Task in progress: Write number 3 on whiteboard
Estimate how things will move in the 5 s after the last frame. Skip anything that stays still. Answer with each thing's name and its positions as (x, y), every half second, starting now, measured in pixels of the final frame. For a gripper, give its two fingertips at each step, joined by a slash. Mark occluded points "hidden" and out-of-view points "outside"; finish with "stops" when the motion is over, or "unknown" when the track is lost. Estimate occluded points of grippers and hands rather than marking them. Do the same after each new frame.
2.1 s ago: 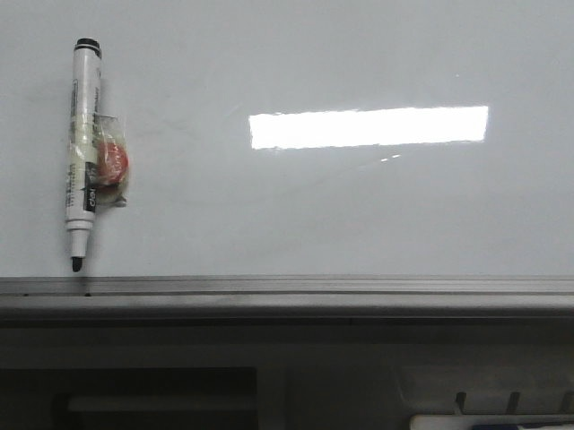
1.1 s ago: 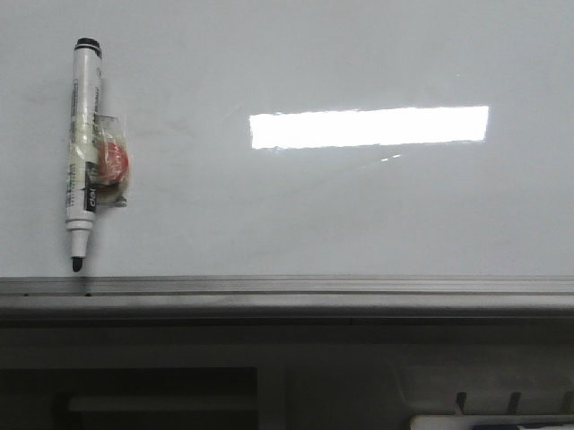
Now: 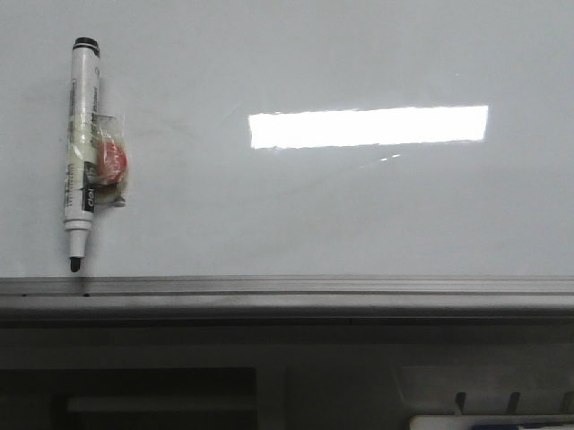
white marker with taped red magnet: (86, 153) (86, 153) (86, 153) (86, 153) (86, 153) (86, 153) (86, 153) (92, 152) (101, 147) (116, 126) (130, 104)
left gripper: outside outside outside outside outside outside (126, 175)/(112, 163) (122, 198)/(87, 161) (118, 221)/(65, 159) (116, 214)/(75, 159) (114, 207)/(86, 159)

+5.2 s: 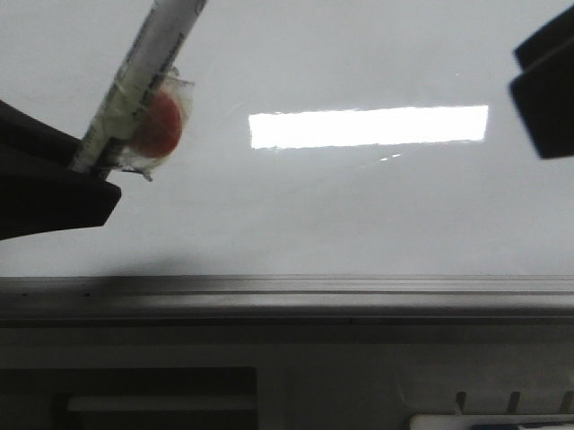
white marker with taped red magnet: (135, 96) (151, 120) (148, 134) (137, 141) (154, 89) (194, 0) (203, 2) (240, 7) (273, 49) (274, 115) (220, 120)
left gripper: (113, 204)/(90, 159) (115, 221)/(96, 169) (114, 230)/(96, 176) (107, 234)/(91, 157) outside outside outside outside outside outside outside
right gripper: (525, 121)/(522, 64) (228, 112)/(251, 77) (141, 111)/(167, 99) (131, 125)/(157, 113) outside outside outside outside (287, 21)/(312, 26) (279, 80)/(306, 81) (225, 79)/(258, 80)

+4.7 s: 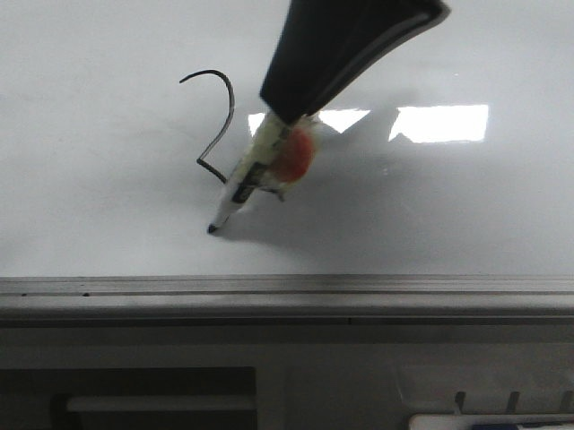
white marker with taped red magnet: (272, 143) (186, 104) (158, 125) (143, 126) (127, 119) (53, 115) (73, 146) stops
left gripper: outside outside (128, 213)/(100, 133) (137, 203)/(103, 141) (149, 191)/(108, 150) (84, 169)/(52, 143) (104, 187)/(45, 102) (116, 174)/(47, 90) outside outside outside
right gripper: (275, 109)/(303, 108) (191, 59)/(228, 61) (161, 72)/(206, 72) (118, 75)/(209, 62) (67, 72)/(215, 44) outside outside outside outside outside outside

